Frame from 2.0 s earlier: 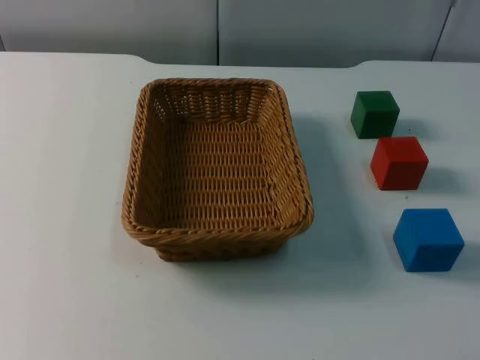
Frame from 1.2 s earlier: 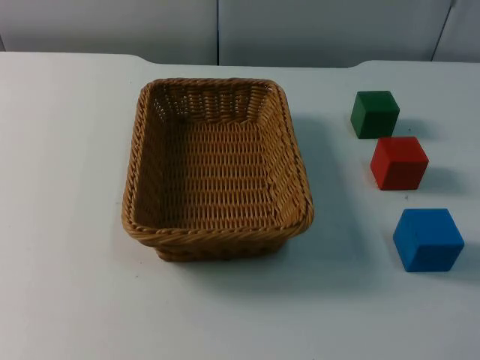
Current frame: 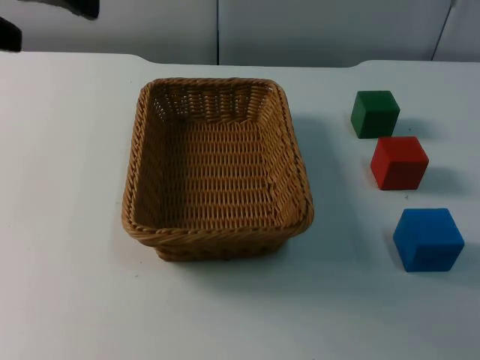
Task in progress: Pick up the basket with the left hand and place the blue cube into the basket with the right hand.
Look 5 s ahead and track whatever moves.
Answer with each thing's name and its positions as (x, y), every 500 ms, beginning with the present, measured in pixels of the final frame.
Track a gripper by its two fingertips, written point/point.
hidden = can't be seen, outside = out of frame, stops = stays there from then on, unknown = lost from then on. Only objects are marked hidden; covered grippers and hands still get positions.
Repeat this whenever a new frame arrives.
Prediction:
brown wicker basket: (217, 169) (217, 169) (217, 169) (217, 169) (218, 169) (227, 169) (223, 179) (138, 146) (114, 193) (125, 179) (125, 180)
left gripper: (19, 47)/(95, 16) (95, 97)/(167, 76) (125, 149)/(193, 134) (131, 157)/(195, 146) (141, 163)/(194, 156) (163, 159)/(175, 157) (158, 167)/(171, 166) (65, 138)/(79, 134) (37, 180)/(53, 175) (45, 171)/(60, 166) (46, 171)/(61, 166)

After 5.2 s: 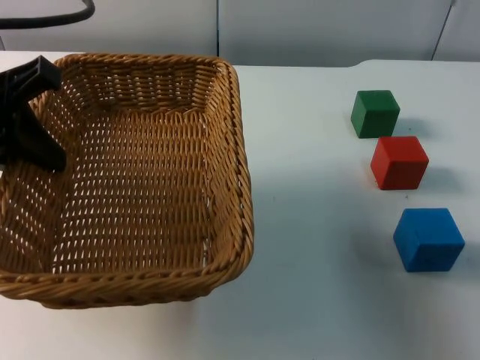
brown wicker basket: (125, 180) (125, 182) (125, 183) (125, 183) (125, 184) (123, 185) (123, 185) (123, 185) (123, 185) (123, 186) (121, 192)
blue cube: (428, 240) (428, 240) (428, 240) (428, 240) (428, 240) (425, 242) (419, 192) (413, 142) hidden (163, 124) (157, 157)
right gripper: outside (409, 189)/(474, 200) (382, 219)/(463, 227) (379, 219)/(459, 228) (385, 217)/(456, 226) (399, 220)/(449, 225) (398, 172)/(447, 175) (395, 124)/(447, 126) outside (134, 114)/(189, 95) (129, 151)/(180, 133)

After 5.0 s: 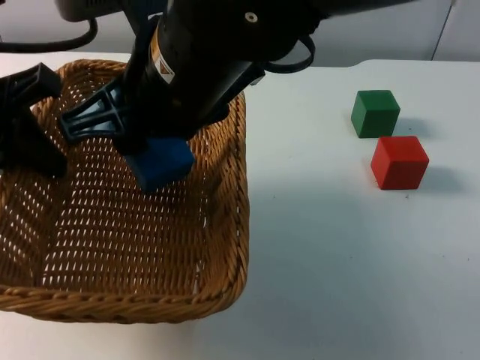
brown wicker basket: (121, 192) (127, 196) (133, 200) (139, 205) (140, 202) (140, 200) (139, 202) stops
blue cube: (157, 157) (160, 162) (163, 167) (166, 172) (162, 170) (160, 170) (162, 172) stops
left gripper: (47, 177)/(61, 173) (55, 183)/(70, 179) (64, 189)/(78, 185) (72, 195)/(86, 191) (72, 196)/(86, 192) (72, 196)/(87, 192) (75, 196)/(89, 192) (77, 196)/(91, 193) outside outside outside

